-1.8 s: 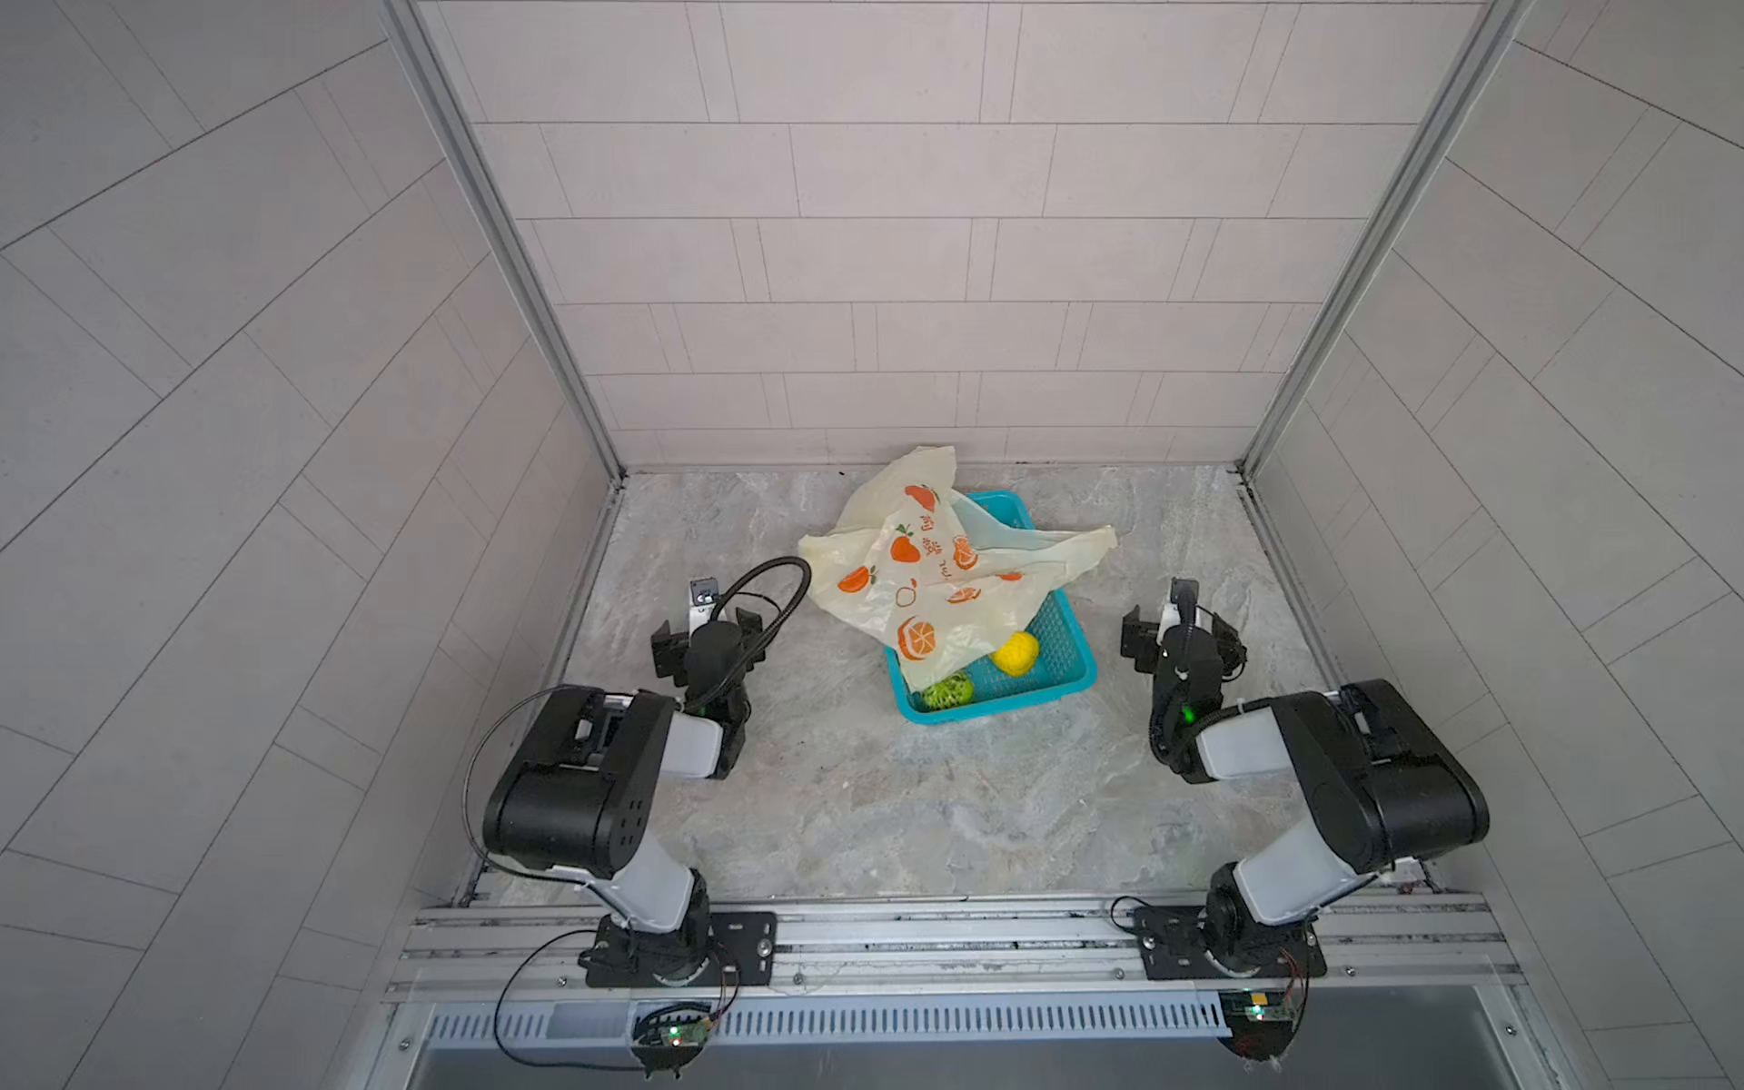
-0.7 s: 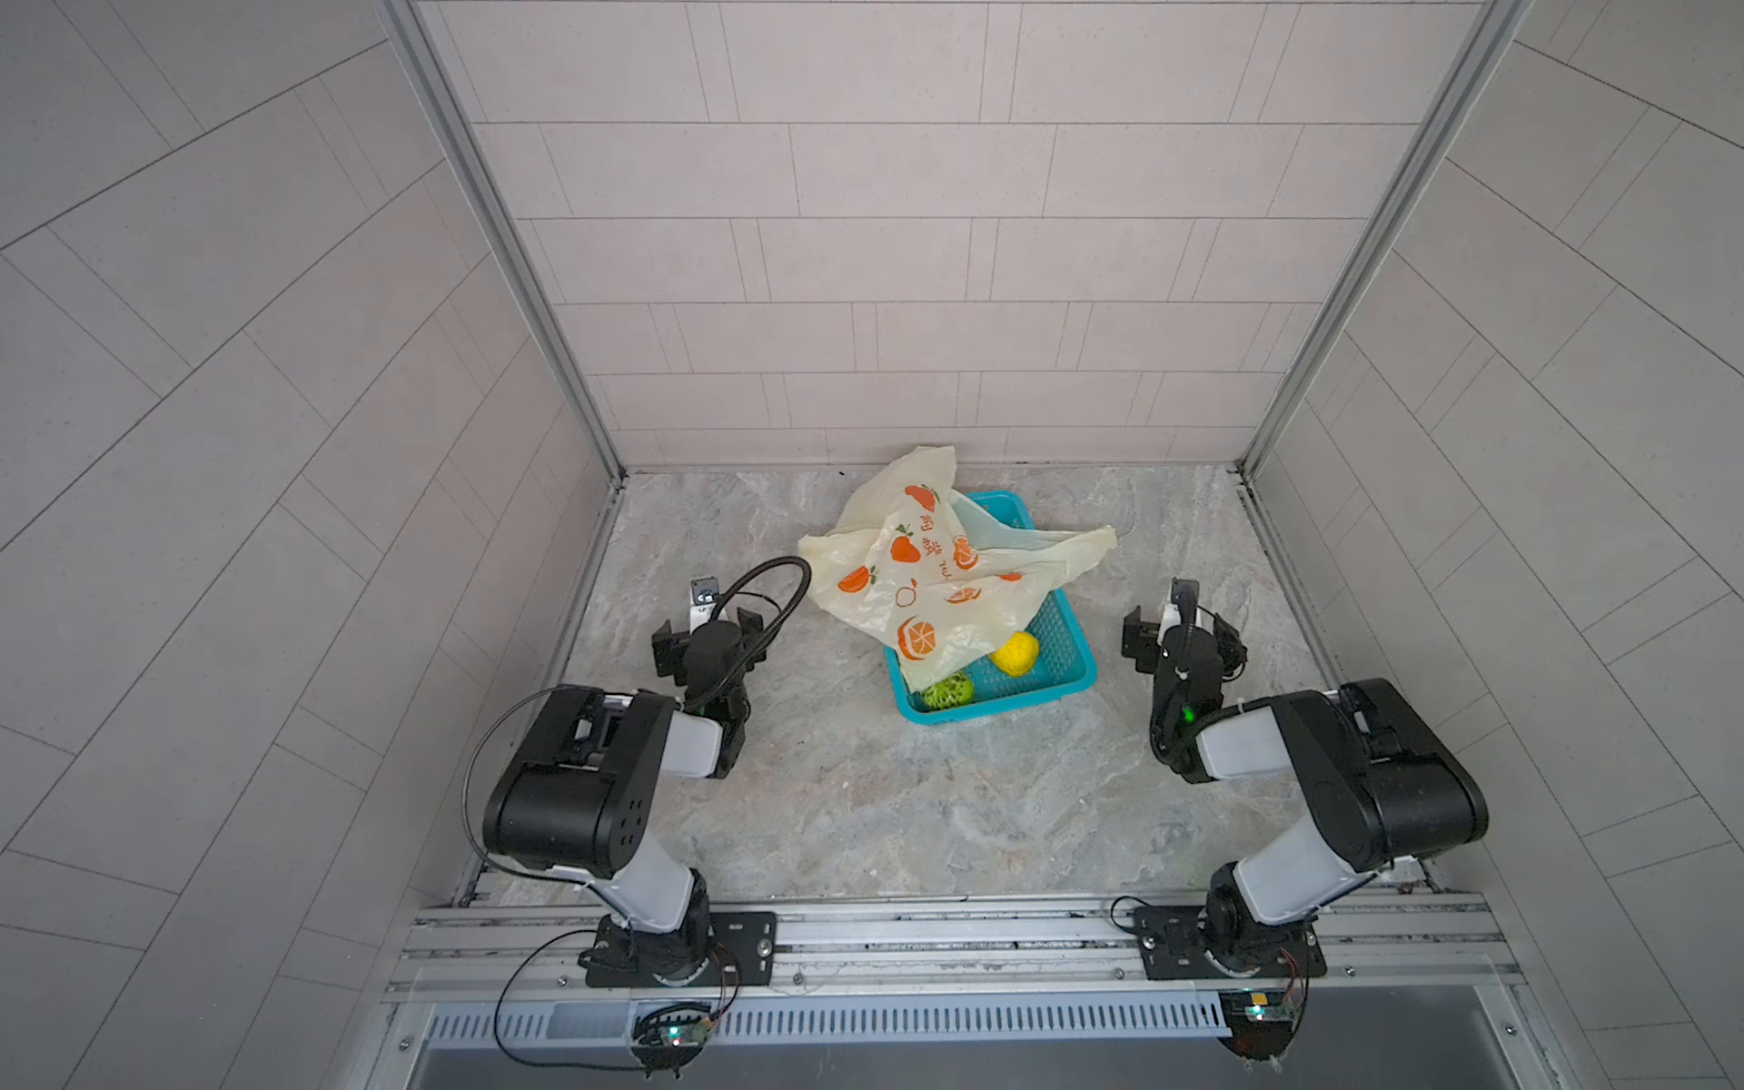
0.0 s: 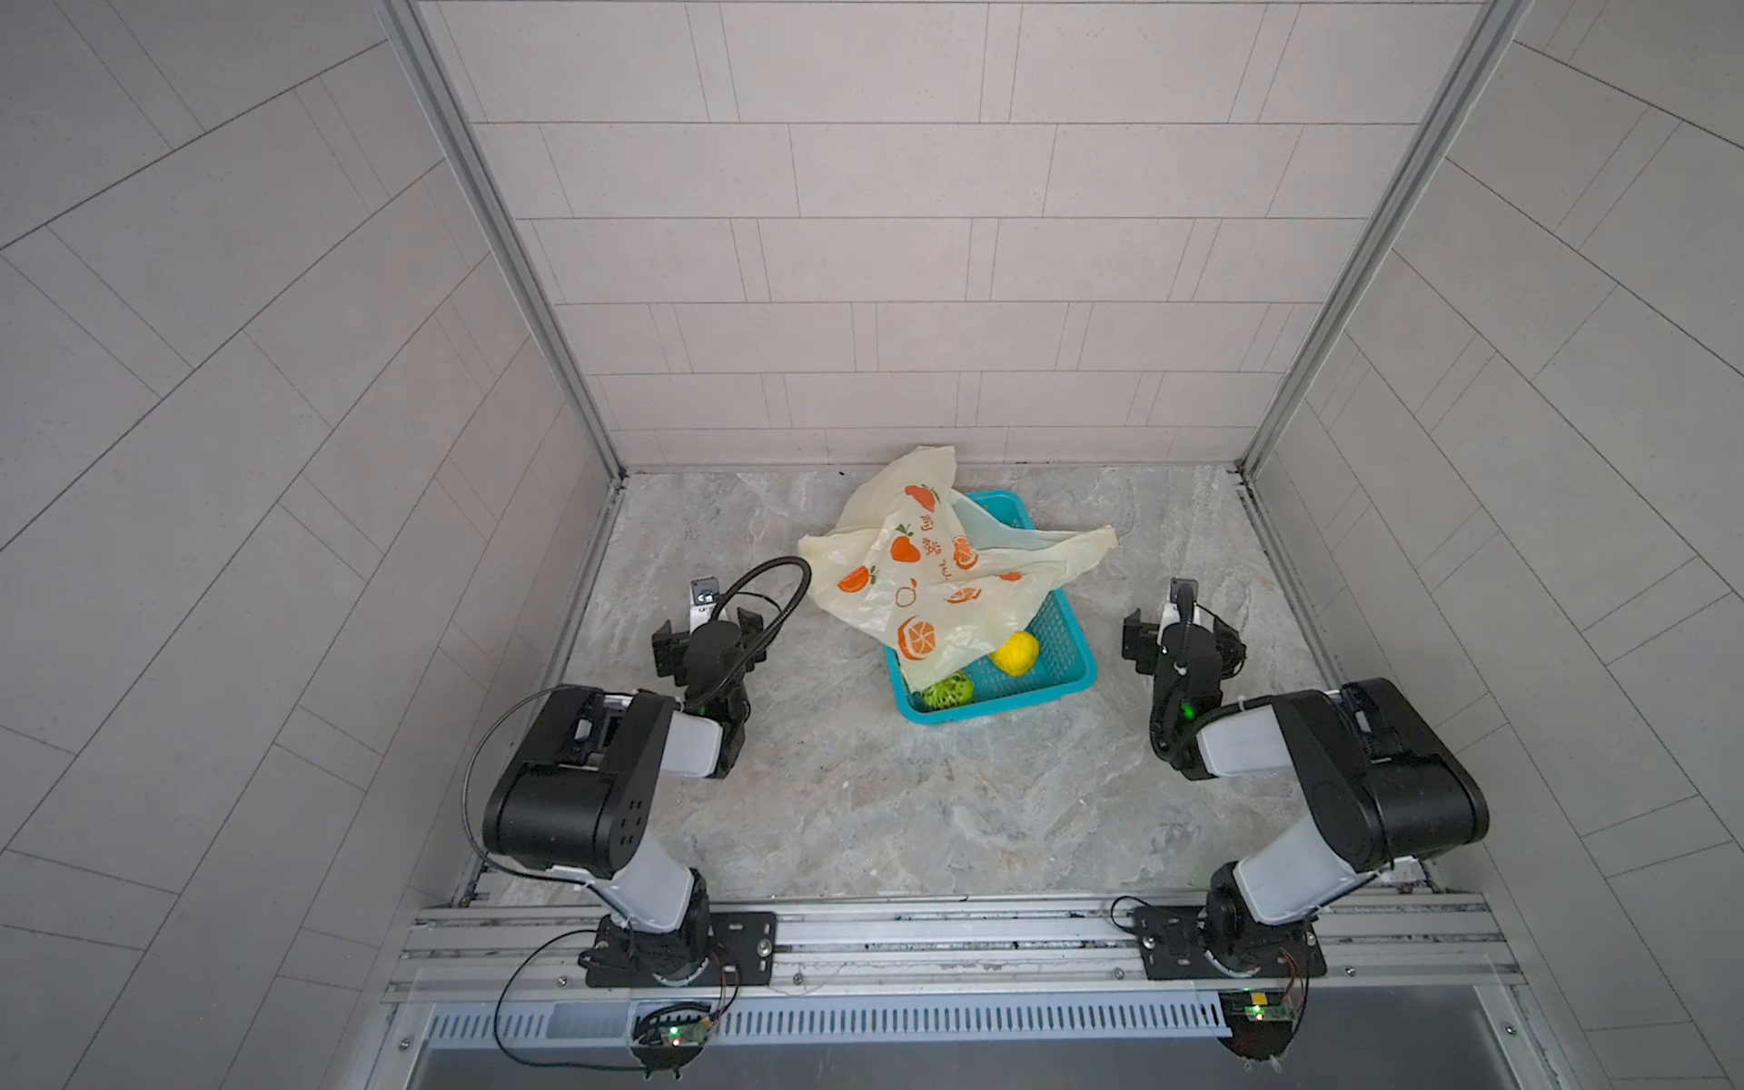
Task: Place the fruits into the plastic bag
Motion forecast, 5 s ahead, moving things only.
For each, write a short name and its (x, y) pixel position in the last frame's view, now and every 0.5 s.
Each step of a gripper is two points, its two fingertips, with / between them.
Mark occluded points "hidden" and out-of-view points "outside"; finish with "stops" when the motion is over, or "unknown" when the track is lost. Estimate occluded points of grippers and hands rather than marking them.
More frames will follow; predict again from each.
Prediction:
left gripper: (657, 629)/(670, 624) (619, 559)/(632, 550) (736, 567)/(745, 572) (853, 575)/(858, 594) (910, 567)/(913, 582) (954, 557)/(954, 568) (946, 535)/(946, 546) (945, 515)/(945, 526) (947, 513)/(947, 524) (953, 516)/(952, 526) (925, 533)/(920, 542)
right gripper: (1123, 619)/(1139, 608) (1136, 471)/(1155, 461) (1105, 501)/(1116, 490) (1074, 531)/(1076, 520) (1043, 560)/(1046, 549) (1016, 582)/(1020, 571) (1004, 579)/(1009, 568) (996, 584)/(1001, 573) stops

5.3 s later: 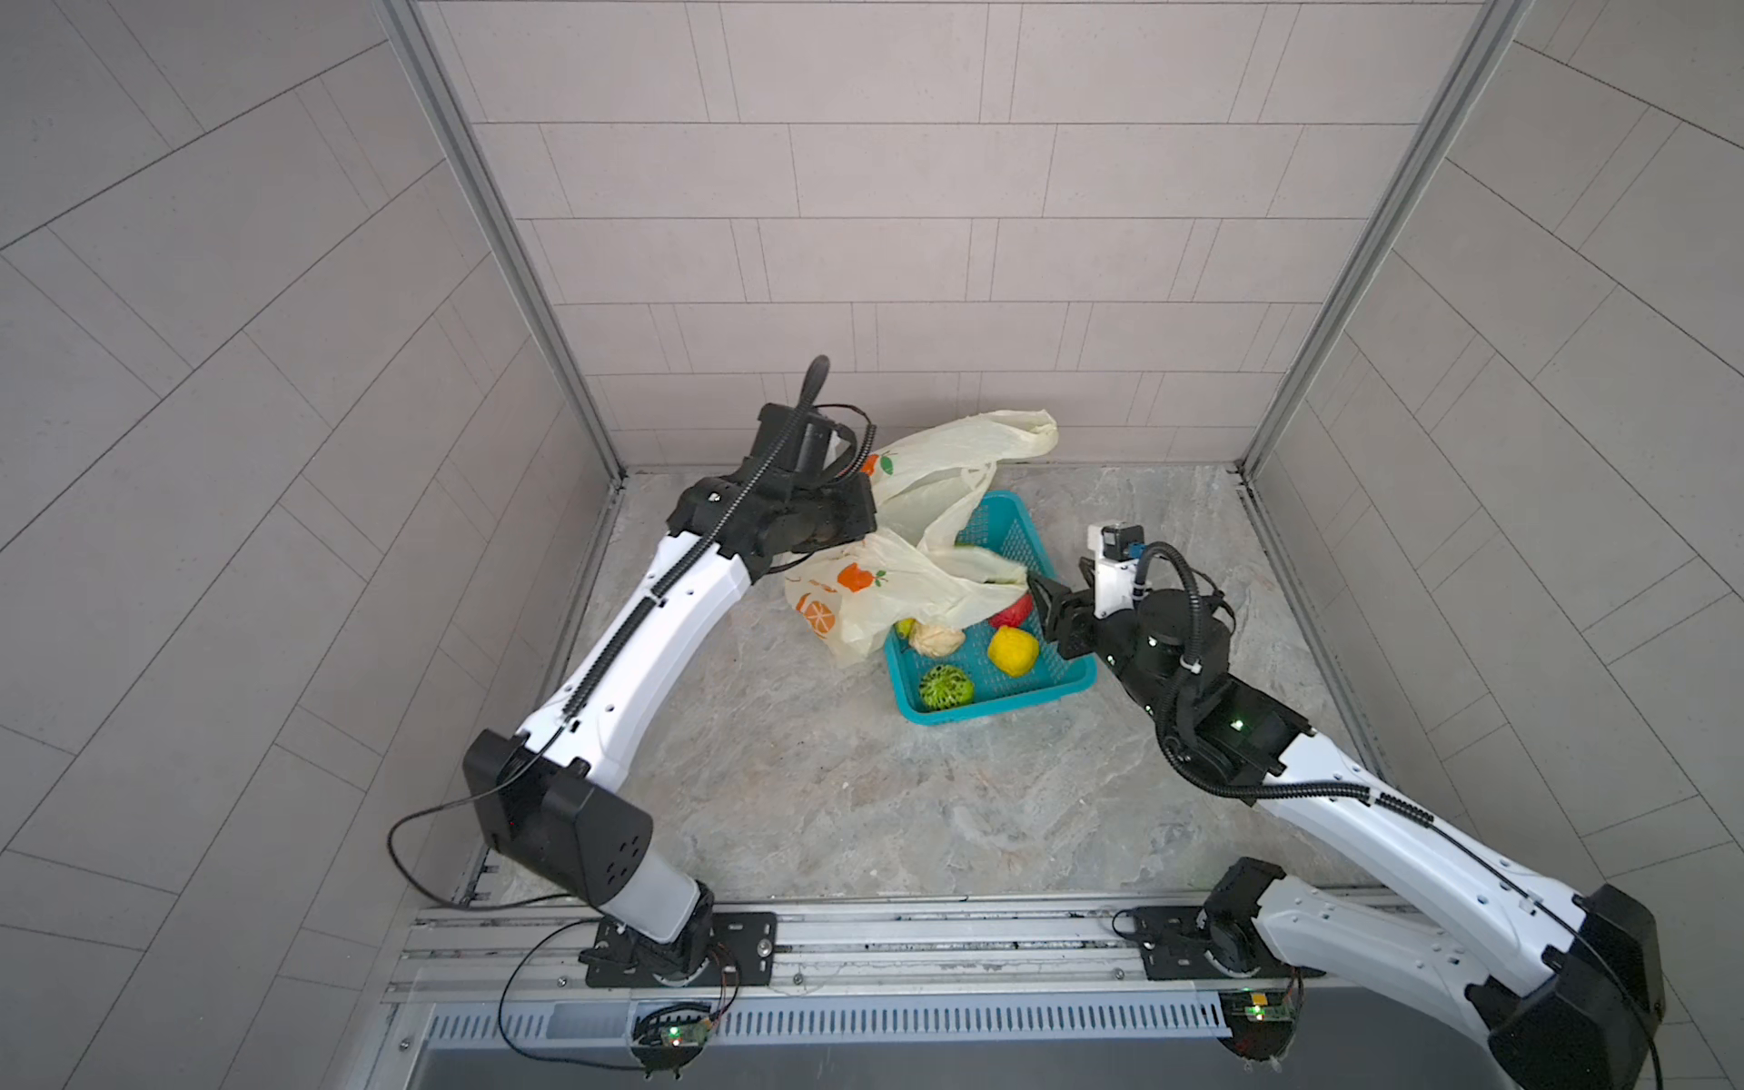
cream plastic bag with orange print: (910, 540) (897, 583) (861, 575) (869, 570) (867, 574) (864, 576) (860, 580) (858, 587) (860, 591) (860, 599) (858, 606)
yellow lemon: (1014, 651) (1014, 651) (1014, 651) (1014, 651) hidden hidden (977, 574) (912, 537) (860, 568) (857, 601) (856, 616)
left gripper: (875, 512)/(872, 523) (850, 542)/(847, 550) (804, 559)/(801, 567) (812, 548)/(809, 556) (810, 552)/(807, 560) (809, 563)/(807, 571) (809, 575)/(807, 583) stops
right gripper: (1027, 583)/(1030, 570) (1003, 570)/(1008, 559) (1011, 605)/(1008, 580) (992, 646)/(1011, 621) (990, 662)/(1013, 636) (986, 640)/(1008, 610) (962, 592)/(984, 560) (893, 557)/(921, 528) (842, 585)/(871, 559) (844, 616)/(869, 590) (850, 627)/(874, 600)

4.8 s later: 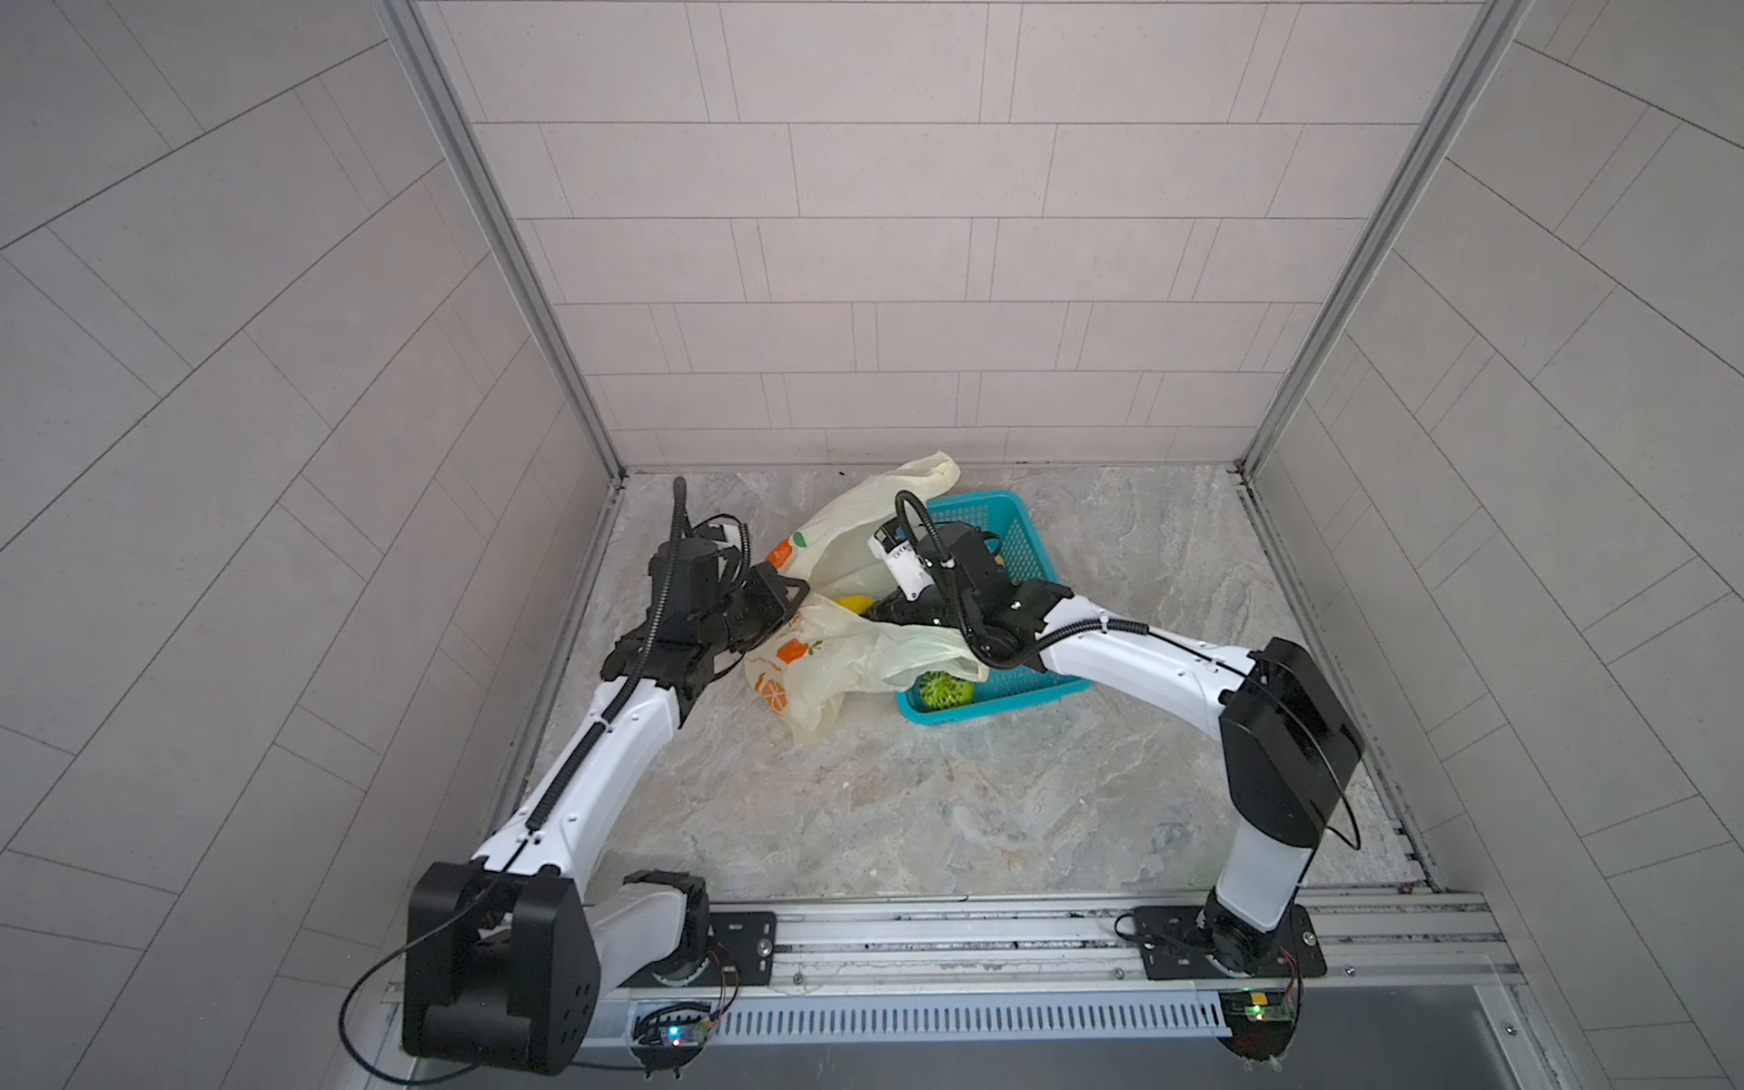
bumpy green custard apple: (946, 687) (946, 687) (946, 687) (946, 687) hidden hidden (973, 651) (921, 586) (864, 619) hidden hidden
right gripper: (845, 629)/(869, 602) (855, 624)/(880, 597) (998, 573)/(992, 546) (957, 654)/(972, 626) (935, 679)/(959, 662) (935, 692)/(962, 670) (959, 657)/(984, 638) (902, 602)/(929, 572) (853, 632)/(875, 605) (851, 643)/(873, 619) (868, 632)/(895, 607)

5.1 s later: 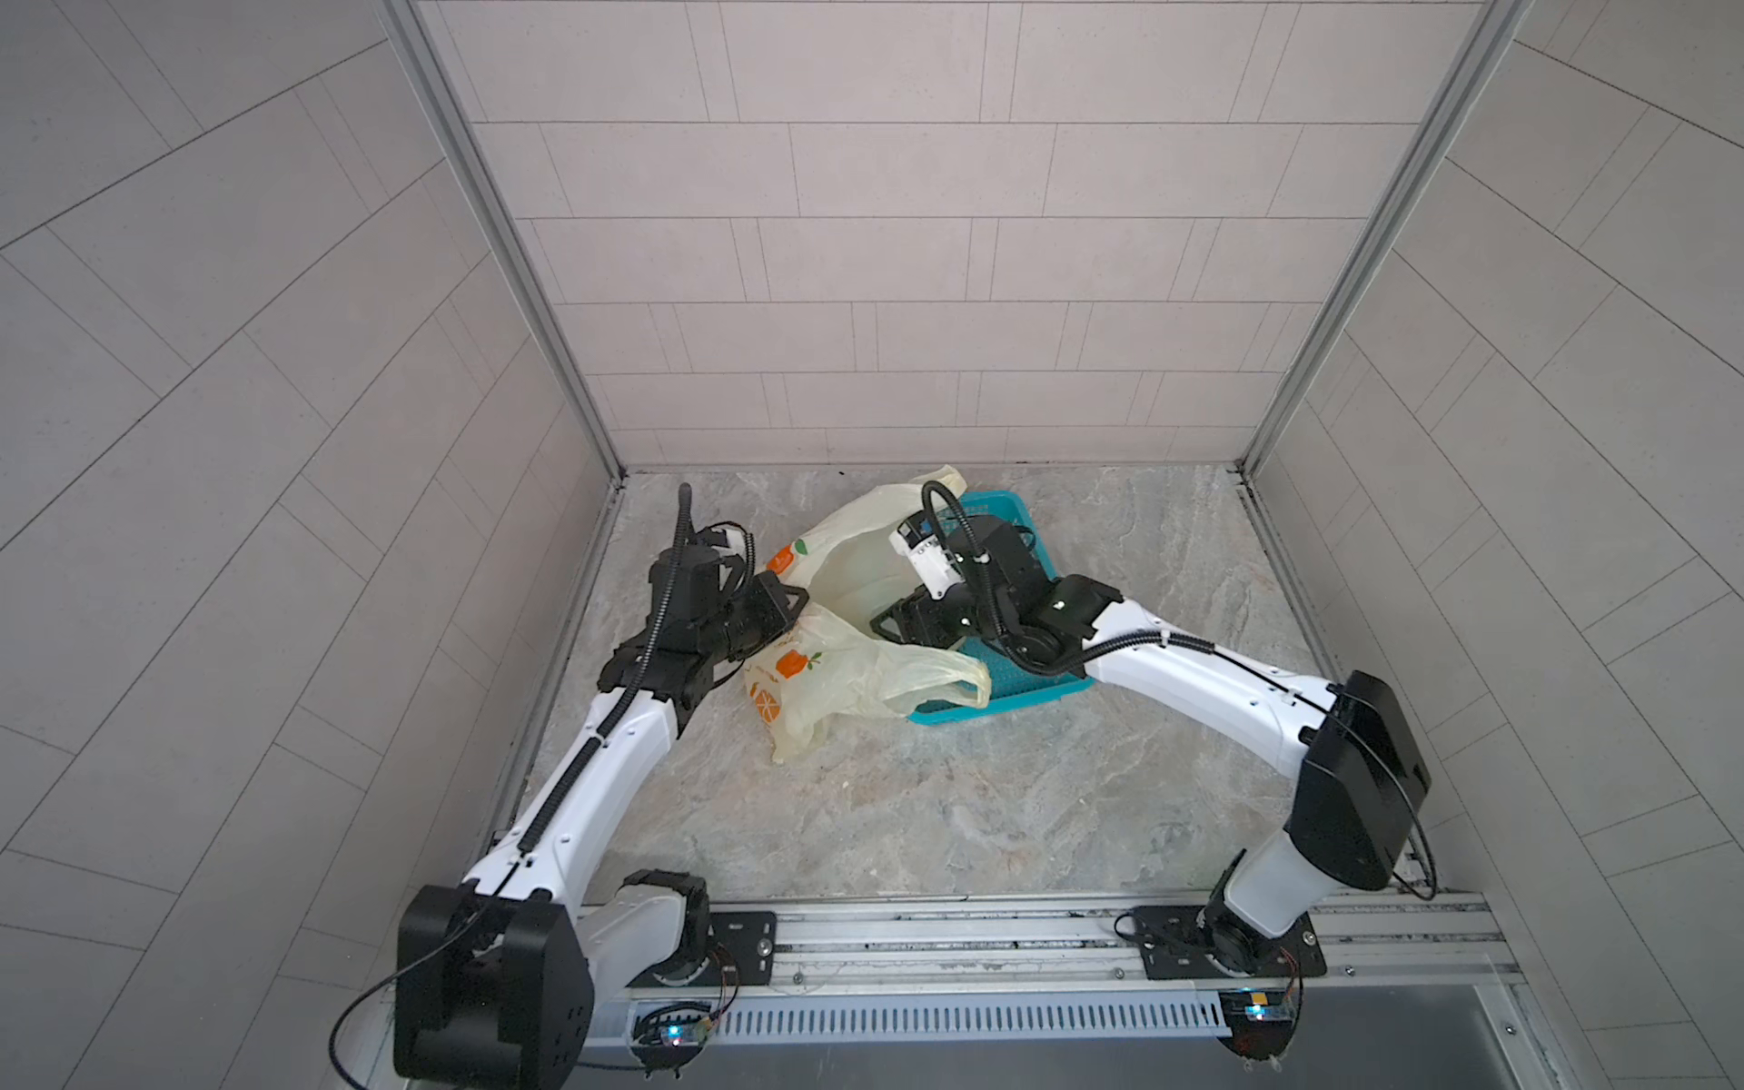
red apple: hidden (1008, 605) (1008, 605) (1003, 610) (1008, 616) (959, 591) (867, 613) (864, 640) stops
right gripper: (872, 629)/(899, 605) (950, 613)/(957, 581) (985, 605)/(987, 570) (984, 621)/(997, 586) (992, 627)/(1008, 594) (935, 599)/(962, 572) (845, 621)/(872, 594) (853, 651)/(875, 624) (875, 616)/(905, 594) (997, 597)/(992, 564) (940, 635)/(940, 591)

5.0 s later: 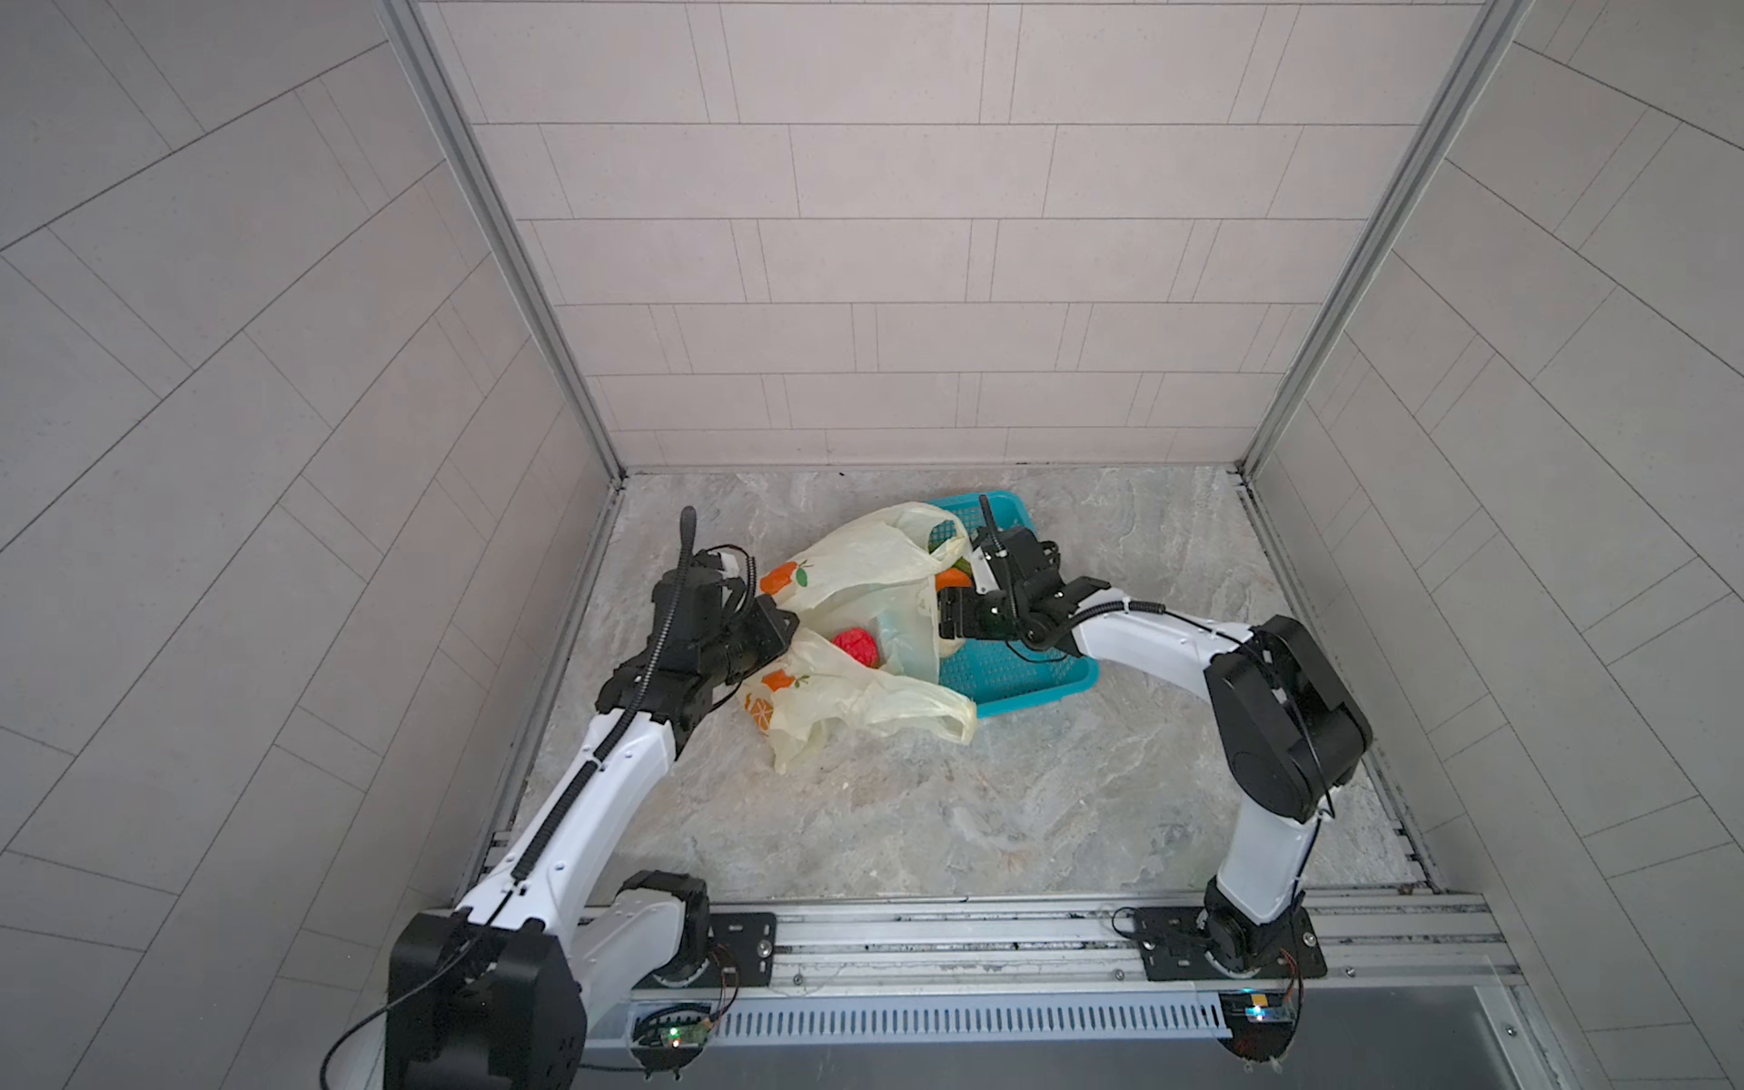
beige pear: (937, 632) hidden (989, 597) (974, 581) (898, 602) (872, 638) (866, 661) stops
right gripper: (940, 635)/(940, 591) (934, 643)/(936, 605) (956, 618)/(969, 588) (946, 590)/(971, 567) (871, 619)/(895, 593) (850, 650)/(873, 626) (868, 639)/(892, 616) (961, 603)/(963, 575) (966, 590)/(968, 558) (935, 597)/(943, 567) (935, 594)/(948, 572)

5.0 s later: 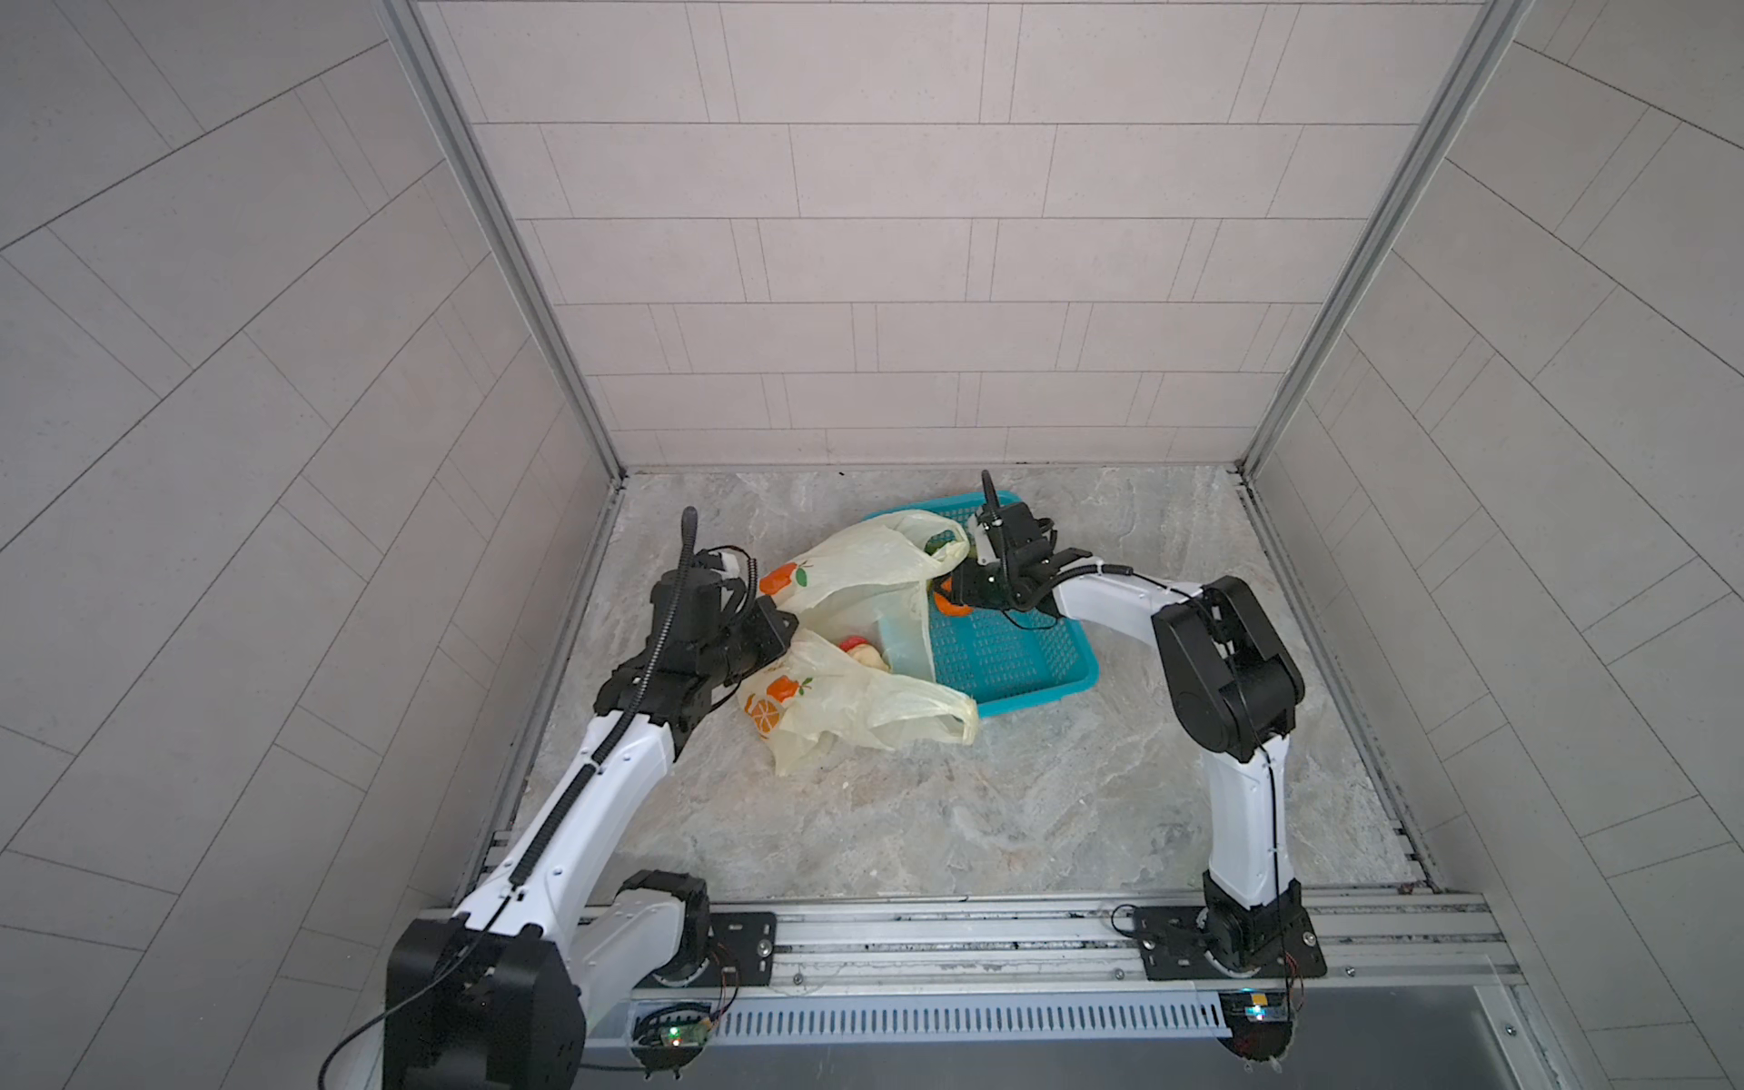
orange: (951, 594) (981, 586) (884, 619) (837, 623) (797, 635) stops
yellow banana: hidden hidden hidden hidden (921, 591) (921, 591) (921, 591) hidden (950, 576) (997, 542) (889, 622)
right gripper: (935, 594)/(948, 572) (962, 586)/(981, 564) (862, 619)/(884, 597) (842, 614)/(871, 588) (902, 601)/(919, 574) (968, 588)/(962, 555) (924, 608)/(928, 575) (924, 625)/(921, 595) (948, 620)/(949, 597) (989, 588)/(1007, 574) (912, 658)/(931, 643)

